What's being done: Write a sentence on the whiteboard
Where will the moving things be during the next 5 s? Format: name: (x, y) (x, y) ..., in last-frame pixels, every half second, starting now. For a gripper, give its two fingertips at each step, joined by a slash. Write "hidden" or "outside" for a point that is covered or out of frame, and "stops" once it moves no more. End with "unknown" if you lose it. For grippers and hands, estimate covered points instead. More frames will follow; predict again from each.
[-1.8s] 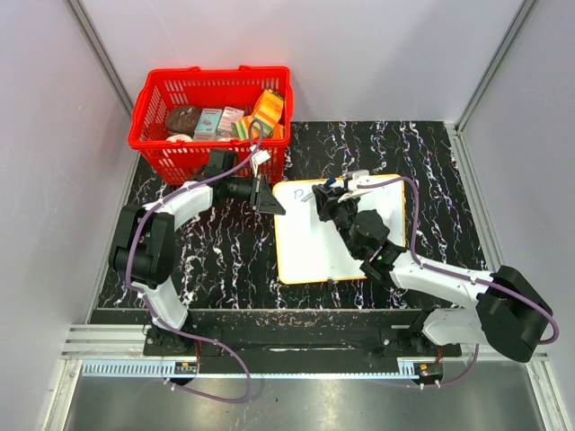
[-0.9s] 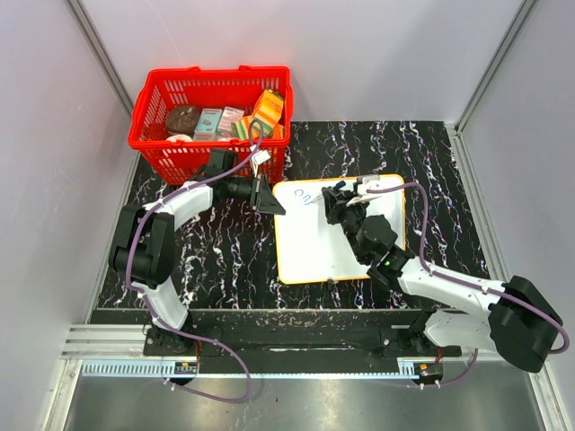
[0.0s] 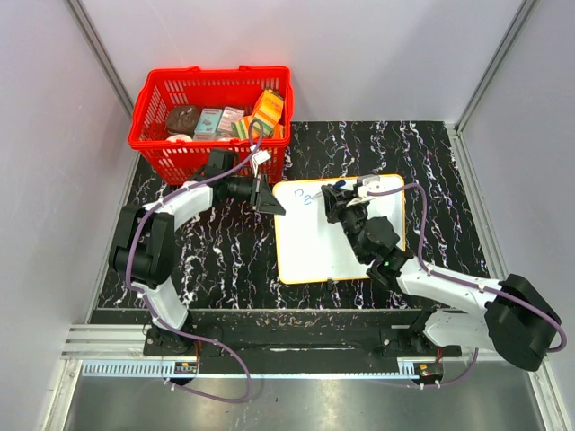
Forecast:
white marker with blue cap: (328, 191) (331, 189) (334, 187) (332, 188) (332, 187) (333, 188) (334, 192) (336, 195) (335, 191) (337, 188) (338, 186)
robot's right gripper: (326, 185)/(329, 184) (327, 185)/(330, 184) (333, 181)/(336, 181) (332, 180)/(335, 180) (330, 180)/(333, 180) (331, 181)/(334, 180) (331, 187)/(334, 186) (334, 189)/(337, 188) (335, 184)/(338, 184) (332, 182)/(335, 182) (337, 180)/(340, 180)

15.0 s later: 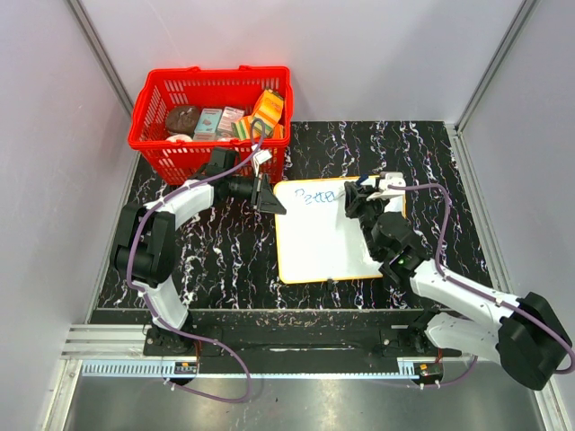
white marker with blue cap: (351, 188) (352, 183) (354, 182) (356, 183) (365, 178) (370, 180) (372, 184) (374, 186) stops
robot's right gripper: (349, 182)/(352, 182) (350, 177)/(354, 177) (353, 174)/(356, 174) (355, 176)/(358, 176) (363, 171)/(367, 171) (371, 174)/(374, 174) (373, 180)/(376, 180) (374, 180)/(377, 180) (372, 179)/(376, 179) (367, 180)/(370, 180) (369, 183)/(372, 184)

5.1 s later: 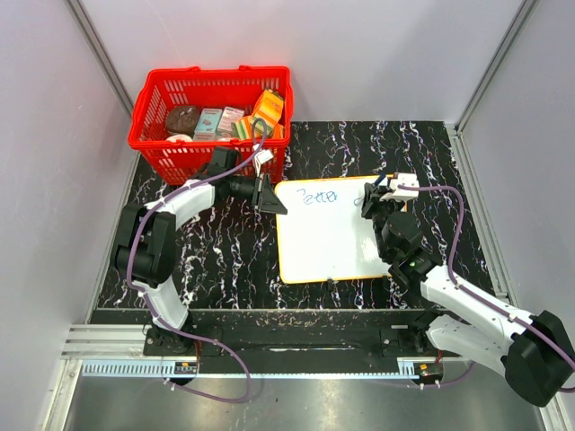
white marker with blue cap: (371, 189) (374, 185) (376, 177) (379, 174) (377, 175) (377, 180) (376, 187) (381, 187) (380, 185) (389, 181) (395, 181)
robot's right gripper: (370, 184)/(373, 184) (372, 182)/(375, 182) (375, 168)/(378, 168) (379, 166)/(382, 166) (375, 168)/(379, 169) (375, 174)/(379, 174) (375, 182)/(378, 182) (380, 178)/(384, 178) (381, 175)/(384, 176) (385, 170)/(388, 171) (394, 172)/(398, 173)

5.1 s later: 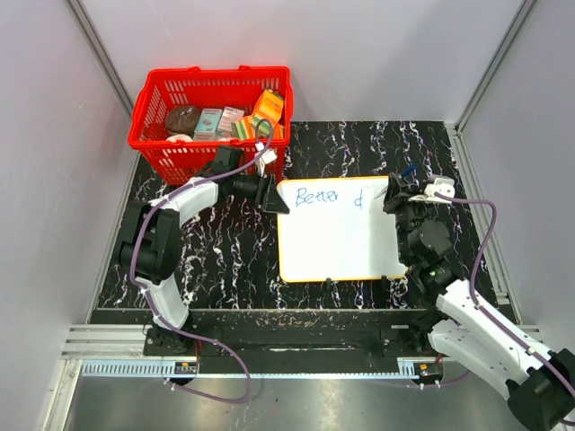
white marker with blue cap: (395, 182) (381, 189) (366, 195) (363, 195) (373, 192) (365, 190) (360, 194) (359, 198) (368, 196) (384, 195) (399, 195)
robot's left gripper: (284, 207)/(289, 210) (276, 194)/(288, 204) (268, 172)/(280, 199) (339, 196)/(338, 219) (348, 218)/(348, 218) (340, 211)/(340, 211) (335, 222)/(335, 222) (332, 224)/(332, 224) (293, 182)/(298, 202) (271, 203)/(282, 207) (294, 203)/(297, 206)
robot's right gripper: (394, 173)/(397, 174) (393, 176)/(396, 177) (364, 186)/(367, 185) (355, 186)/(357, 185) (364, 184)/(366, 183) (351, 205)/(368, 191) (336, 205)/(344, 193) (338, 200)/(338, 199) (356, 194)/(356, 194) (383, 191)/(383, 191) (391, 190)/(391, 190)

